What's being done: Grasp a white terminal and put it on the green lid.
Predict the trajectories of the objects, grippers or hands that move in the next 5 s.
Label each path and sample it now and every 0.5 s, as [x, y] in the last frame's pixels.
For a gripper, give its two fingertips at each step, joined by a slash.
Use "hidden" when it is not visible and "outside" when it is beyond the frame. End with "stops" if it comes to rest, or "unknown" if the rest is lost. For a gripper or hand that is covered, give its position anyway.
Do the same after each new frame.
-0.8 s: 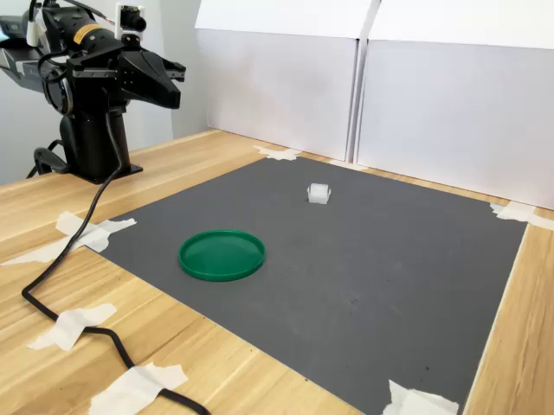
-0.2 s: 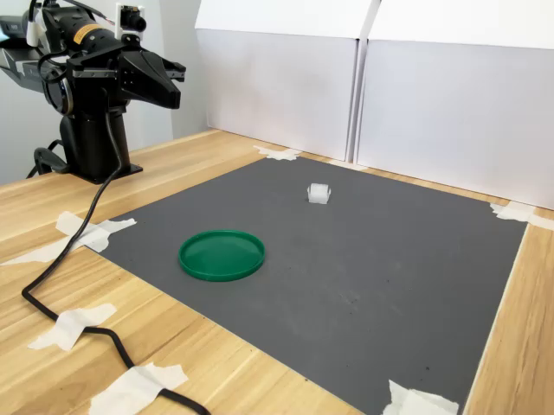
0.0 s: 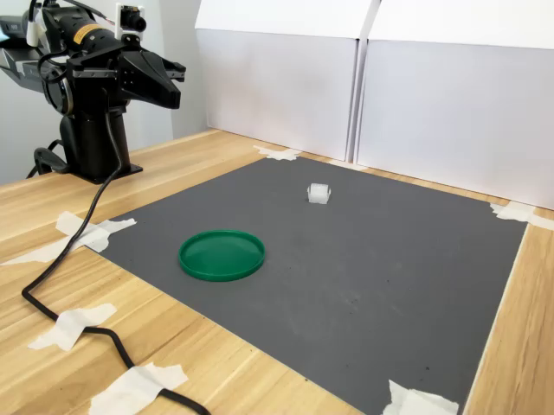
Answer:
black robot gripper: [176, 100]/[179, 99] [176, 100]/[179, 99] [183, 91]/[186, 90] [205, 93]/[209, 91] [213, 137]/[217, 135] [232, 143]/[235, 141] [264, 148]/[266, 147] [295, 154]/[296, 152] [306, 169]/[309, 163] [313, 204]/[316, 186] [328, 201]/[330, 182]

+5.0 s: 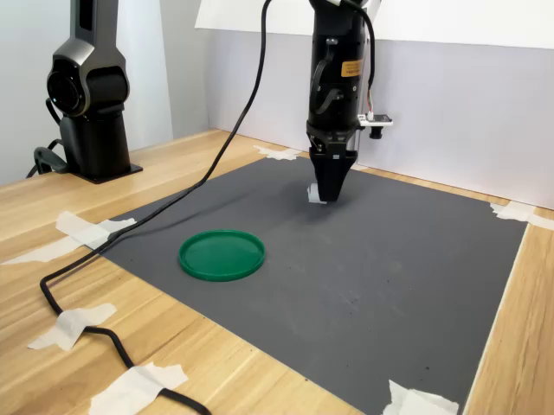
white terminal: [319, 194] [319, 194] hidden hidden [317, 188] [262, 185] [214, 208] [211, 236] [206, 242] stops
black robot gripper: [328, 201]/[330, 182] [319, 205]/[322, 186] [316, 207]/[319, 188] [316, 202]/[319, 191] [314, 194]/[317, 188] [257, 190]/[265, 183] [208, 213]/[219, 204] [203, 240]/[216, 230] [199, 244]/[226, 219] [197, 121]/[210, 118] [163, 35]/[168, 34]

